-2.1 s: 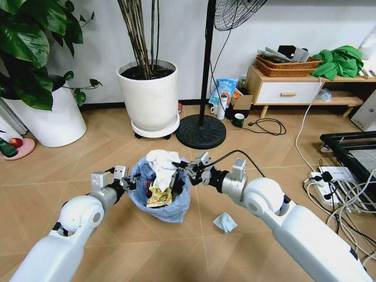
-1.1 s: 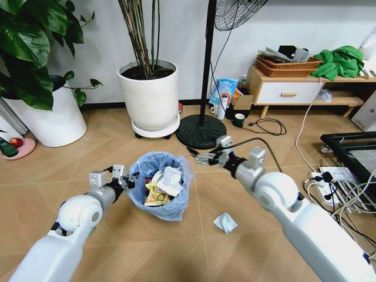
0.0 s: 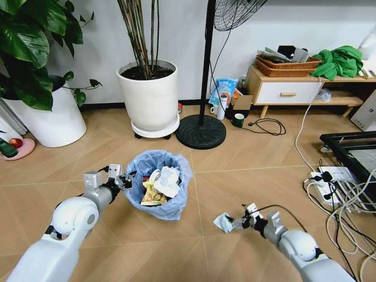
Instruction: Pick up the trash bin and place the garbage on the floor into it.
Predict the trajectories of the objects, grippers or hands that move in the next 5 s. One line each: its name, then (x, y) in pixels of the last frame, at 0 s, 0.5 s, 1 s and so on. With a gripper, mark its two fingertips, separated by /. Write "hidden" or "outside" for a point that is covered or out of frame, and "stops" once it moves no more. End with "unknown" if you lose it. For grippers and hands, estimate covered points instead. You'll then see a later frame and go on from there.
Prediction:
light blue face mask: (225, 223) (225, 223) (225, 222) (225, 221) (225, 219) (225, 214) (230, 193) (213, 148) (177, 142) (164, 151) (158, 160)
robot's right gripper: (240, 205)/(226, 215) (243, 217)/(229, 227) (237, 217)/(223, 226) (233, 220)/(221, 226) (228, 223)/(224, 225) (225, 222)/(225, 222) (231, 193)/(231, 193) (220, 151)/(220, 151) (182, 145)/(182, 145) (161, 163)/(161, 163) (167, 161)/(159, 170)

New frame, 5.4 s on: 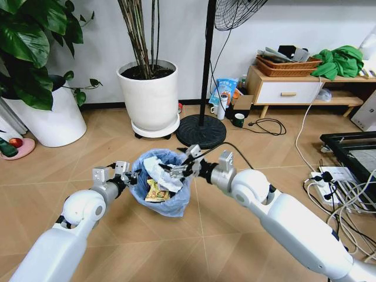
robot's right gripper: (176, 150)/(161, 164) (209, 138)/(191, 146) (242, 136)/(220, 140) (272, 156)/(248, 157) (269, 163)/(244, 165) (268, 165)/(243, 167) (264, 167)/(239, 169) (261, 167)/(237, 170) (259, 168)/(235, 171) stops

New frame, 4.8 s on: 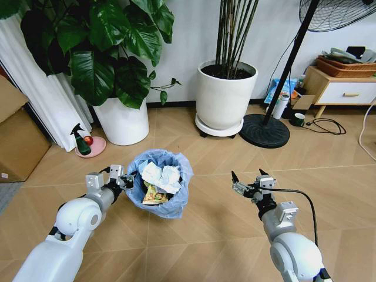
trash bin with blue liner: (159, 183) (159, 185) (159, 186) (159, 185) (159, 185) (159, 185) (159, 184) (159, 186) (159, 185) (143, 196) (127, 206)
crumpled white tissue: (169, 179) (169, 180) (169, 181) (169, 181) (169, 181) (169, 181) (169, 180) (169, 181) (168, 180) (153, 188) (137, 195)
light blue face mask: (150, 172) (150, 173) (150, 174) (150, 173) (150, 173) (150, 173) (150, 173) (150, 175) (149, 174) (132, 186) (115, 199)
yellow snack wrapper: (154, 193) (154, 194) (154, 195) (154, 194) (154, 194) (154, 194) (154, 194) (154, 196) (154, 195) (140, 205) (125, 214)
robot's left gripper: (136, 173)/(137, 173) (136, 173)/(136, 173) (136, 174)/(136, 174) (136, 174)/(136, 174) (136, 174)/(136, 174) (136, 174)/(136, 174) (136, 174)/(136, 174) (136, 175)/(136, 175) (135, 174)/(136, 174) (115, 184)/(115, 184) (98, 207)/(98, 207)

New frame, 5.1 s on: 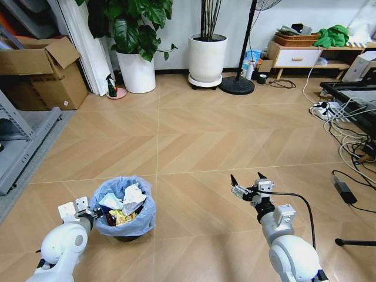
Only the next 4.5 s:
trash bin with blue liner: (123, 209) (127, 205) (129, 204) stops
light blue face mask: (111, 202) (116, 199) (118, 198) stops
yellow snack wrapper: (122, 216) (126, 213) (129, 212) stops
robot's left gripper: (98, 208)/(98, 208) (104, 205)/(105, 205) (106, 206)/(106, 206) (102, 206)/(112, 202) (94, 205)/(115, 198) (87, 181)/(110, 176) (83, 188)/(109, 183) (81, 194)/(109, 189) stops
robot's right gripper: (256, 173)/(233, 175) (258, 173)/(235, 176) (259, 173)/(235, 176) (259, 173)/(235, 175) (260, 172)/(236, 174) (266, 169)/(242, 170) (285, 180)/(257, 179) stops

